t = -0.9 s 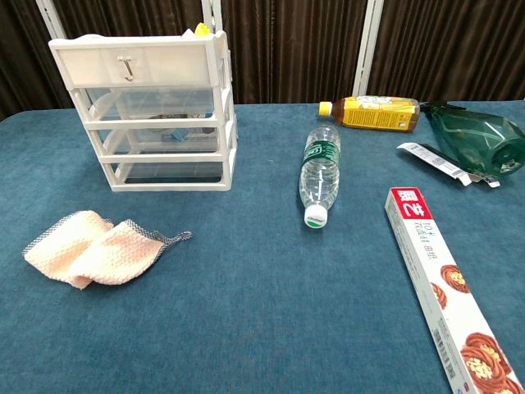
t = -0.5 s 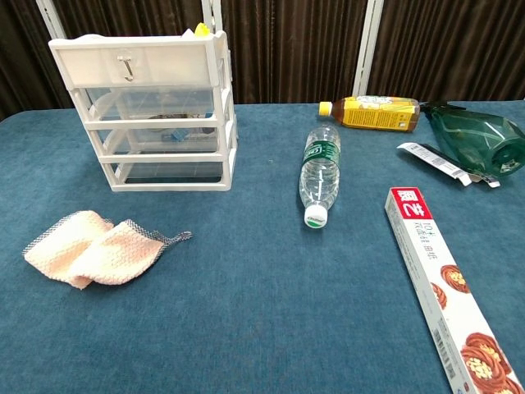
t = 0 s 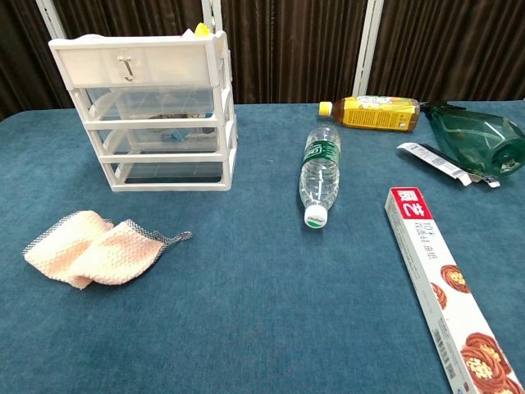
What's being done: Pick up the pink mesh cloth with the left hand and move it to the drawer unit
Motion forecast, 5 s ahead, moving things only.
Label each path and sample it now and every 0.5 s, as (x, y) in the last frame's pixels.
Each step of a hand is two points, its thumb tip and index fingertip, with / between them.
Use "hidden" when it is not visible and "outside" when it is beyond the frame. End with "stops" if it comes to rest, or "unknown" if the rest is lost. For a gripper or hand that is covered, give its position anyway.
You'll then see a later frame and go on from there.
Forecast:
pink mesh cloth: (97, 250) (97, 250) (102, 249) (102, 210) (82, 126) (53, 67) (40, 33) (32, 24) (38, 20) (39, 28) (39, 39)
left robot hand: outside (52, 276)/(81, 220) (71, 266)/(90, 228) (76, 217)/(84, 189) (45, 124)/(43, 95) (11, 80)/(8, 53) outside outside outside outside outside

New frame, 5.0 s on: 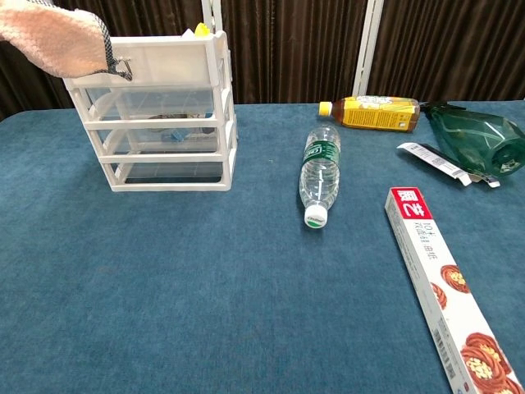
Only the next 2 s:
pink mesh cloth: (39, 39) (41, 56) (46, 74) (58, 93) (79, 160)
left robot hand: outside outside outside (25, 99)/(30, 72) (30, 154)/(68, 92)

